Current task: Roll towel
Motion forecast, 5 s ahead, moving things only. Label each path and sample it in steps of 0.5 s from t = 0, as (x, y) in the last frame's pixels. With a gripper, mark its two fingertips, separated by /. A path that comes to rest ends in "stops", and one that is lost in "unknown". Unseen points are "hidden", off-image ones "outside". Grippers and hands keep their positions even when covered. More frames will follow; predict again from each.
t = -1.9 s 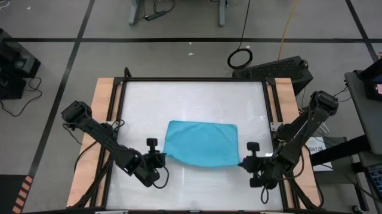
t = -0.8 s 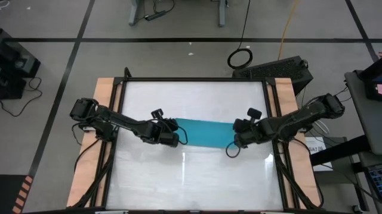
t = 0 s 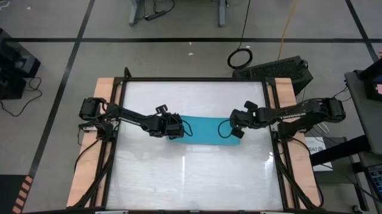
robot's left gripper: (173, 115)/(174, 118) (171, 112)/(175, 118) (186, 128)/(187, 136) (186, 131)/(187, 139) (185, 125)/(185, 131) (191, 119)/(190, 123) (193, 126)/(193, 130) (187, 125)/(188, 130) (187, 116)/(186, 121) (192, 114)/(191, 119) (193, 129)/(193, 134)
robot's right gripper: (237, 118)/(237, 118) (237, 116)/(240, 111) (228, 130)/(229, 125) (223, 136)/(223, 132) (223, 142)/(224, 139) (211, 158)/(212, 155) (222, 145)/(223, 142) (228, 142)/(229, 139) (216, 158)/(217, 154) (213, 155)/(213, 152) (214, 145)/(214, 141)

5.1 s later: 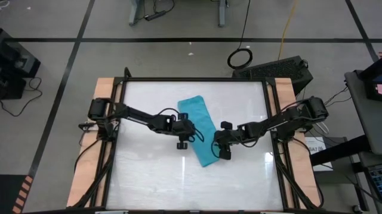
robot's left gripper: (192, 130)/(192, 134) (191, 127)/(190, 131) (190, 130)/(190, 134) (193, 140)/(192, 145) (191, 151)/(189, 156) (188, 153)/(186, 157) (193, 150)/(191, 155) (189, 163)/(186, 167) (188, 167)/(185, 172) (190, 163)/(187, 169) (189, 167)/(186, 172)
robot's right gripper: (214, 145)/(215, 141) (210, 157)/(211, 154) (213, 155)/(213, 151) (212, 135)/(213, 132) (210, 130)/(211, 126) (211, 127)/(212, 124) (211, 130)/(211, 126) (214, 165)/(211, 157) (209, 169)/(207, 163) (206, 171)/(205, 166) (206, 167)/(206, 167)

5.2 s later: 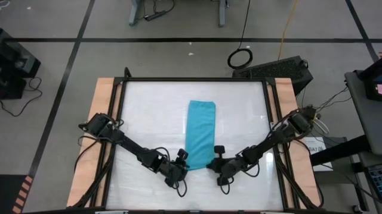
robot's left gripper: (188, 168)/(186, 173) (188, 168)/(186, 172) (188, 165)/(185, 171) (188, 165)/(187, 166) (189, 166)/(189, 166) (190, 166)/(190, 166) (191, 170)/(191, 170) (192, 168)/(192, 168) (190, 169)/(189, 176) (190, 167)/(187, 176) (194, 165)/(192, 172)
robot's right gripper: (207, 166)/(207, 166) (205, 163)/(205, 163) (204, 162)/(204, 162) (203, 162)/(203, 162) (208, 164)/(208, 164) (210, 161)/(210, 161) (212, 167)/(212, 164) (217, 172)/(215, 165) (217, 174)/(215, 168) (214, 174)/(212, 168) (211, 169)/(210, 163)

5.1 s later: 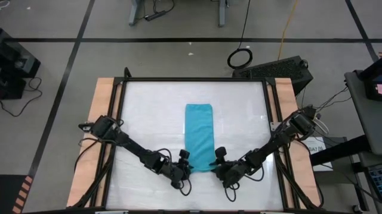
robot's left gripper: (194, 166)/(193, 171) (194, 165)/(194, 165) (193, 167)/(193, 167) (193, 168)/(193, 169) (194, 167)/(195, 168) (195, 167)/(195, 168) (195, 168)/(195, 169) (194, 162)/(194, 170) (193, 169)/(190, 176) (192, 163)/(188, 169) (191, 162)/(191, 163)
robot's right gripper: (210, 167)/(209, 162) (210, 167)/(210, 166) (212, 165)/(212, 165) (213, 169)/(212, 164) (218, 173)/(215, 167) (214, 170)/(211, 167) (213, 165)/(210, 161) stops

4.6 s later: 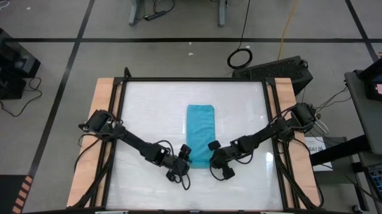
turquoise towel: (201, 137) (201, 136) (202, 136) (201, 135) (201, 134) (201, 133) (202, 131) stops
robot's left gripper: (192, 161)/(189, 168) (192, 162)/(191, 162) (194, 162)/(194, 162) (190, 160)/(190, 161) (190, 157)/(190, 157) (187, 152)/(187, 152) (187, 153)/(188, 153) (186, 153)/(187, 154) (185, 148)/(185, 152) (184, 144)/(183, 151) (188, 154)/(187, 160)
robot's right gripper: (212, 164)/(212, 164) (212, 164)/(212, 164) (213, 162)/(213, 161) (214, 159)/(214, 155) (216, 164)/(214, 160) (212, 163)/(209, 159) (212, 160)/(209, 156) (210, 154)/(208, 151) (208, 151)/(208, 151) (207, 155)/(207, 155) (206, 156)/(206, 156)

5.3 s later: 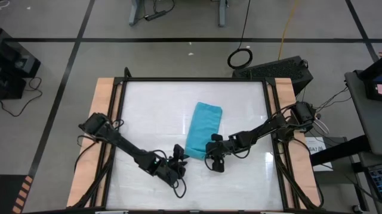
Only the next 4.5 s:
turquoise towel: (204, 130) (204, 131) (207, 133) (208, 136) (207, 140) (207, 143) (206, 143) (206, 142) (207, 141) (213, 141)
robot's left gripper: (190, 156)/(188, 162) (190, 151)/(187, 157) (189, 151)/(188, 153) (190, 162)/(190, 162) (190, 163)/(190, 164) (192, 166)/(192, 166) (193, 163)/(193, 163) (195, 161)/(194, 163) (198, 155)/(194, 163) (199, 155)/(195, 162)
robot's right gripper: (206, 157)/(206, 157) (206, 157)/(206, 157) (206, 161)/(206, 161) (213, 160)/(213, 160) (217, 167)/(217, 161) (217, 173)/(215, 167) (217, 169)/(214, 161) (215, 164)/(214, 161) (214, 163)/(214, 163) (216, 167)/(216, 167)

